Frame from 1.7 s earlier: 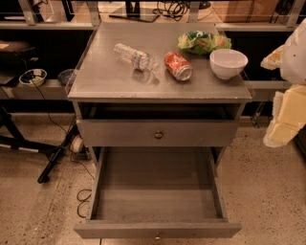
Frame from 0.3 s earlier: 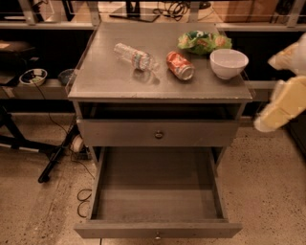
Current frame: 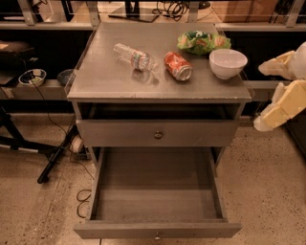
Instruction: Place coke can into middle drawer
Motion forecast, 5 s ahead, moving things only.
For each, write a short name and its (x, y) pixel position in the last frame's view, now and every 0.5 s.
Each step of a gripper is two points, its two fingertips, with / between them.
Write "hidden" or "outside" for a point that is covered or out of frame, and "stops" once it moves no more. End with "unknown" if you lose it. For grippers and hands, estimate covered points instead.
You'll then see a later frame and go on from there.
robot gripper: (258, 125)/(261, 68) (255, 123)/(258, 68) (250, 123)/(257, 68) (232, 115)/(248, 61) (213, 104)/(237, 53) (207, 98)/(231, 53) (205, 95)/(231, 53) (201, 91)/(229, 51) (190, 86)/(219, 48) (177, 83)/(205, 48) (170, 82)/(197, 49)

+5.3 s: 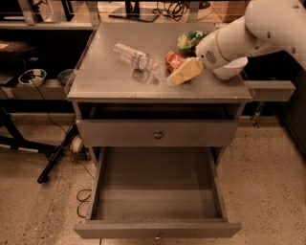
red coke can: (179, 66) (179, 66) (179, 66) (179, 66) (175, 67) (171, 67) (169, 67) (161, 65) (156, 56) (153, 48) (154, 43)
clear plastic water bottle: (136, 58) (136, 58) (136, 58) (136, 58) (136, 58) (134, 59) (131, 60) (127, 63) stops
robot gripper: (169, 82)/(196, 49) (166, 80)/(190, 50) (164, 78)/(185, 51) (164, 83)/(184, 57) (166, 81)/(180, 61) (168, 80)/(175, 64) (167, 80)/(174, 65) (162, 78)/(168, 61) (158, 70)/(165, 52) (157, 63)/(164, 43) (161, 58)/(166, 35)

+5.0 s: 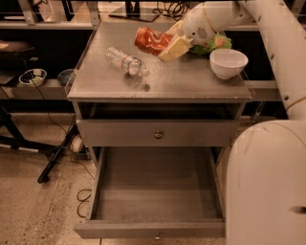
red coke can: (154, 43) (166, 49) (174, 54) (179, 60) (182, 67) (186, 80) (190, 93) (191, 102) (190, 107) (197, 121) (200, 136)
robot gripper: (161, 58)/(166, 35) (173, 66)/(174, 40) (182, 72)/(182, 46) (186, 78)/(187, 53) (186, 86)/(191, 61) (188, 99)/(195, 74) (189, 112)/(198, 88) (190, 119)/(200, 96) (189, 124)/(199, 101) (194, 139)/(205, 117) (196, 153)/(208, 133)

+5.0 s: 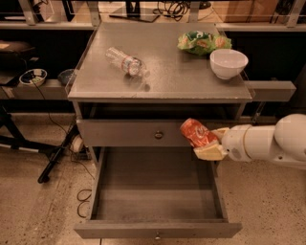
red coke can: (200, 136) (199, 144) (199, 154) (198, 157) (197, 160) (194, 167) (190, 174) (188, 178) (185, 181) (176, 182) (172, 183)
robot gripper: (196, 153)/(208, 133) (195, 161)/(207, 141) (196, 169)/(207, 151) (195, 173)/(206, 154) (195, 176)/(206, 157) (191, 183)/(202, 164) (188, 189)/(198, 172) (186, 193)/(197, 177) (183, 197)/(193, 181) (175, 196)/(185, 181) (171, 197)/(181, 182)

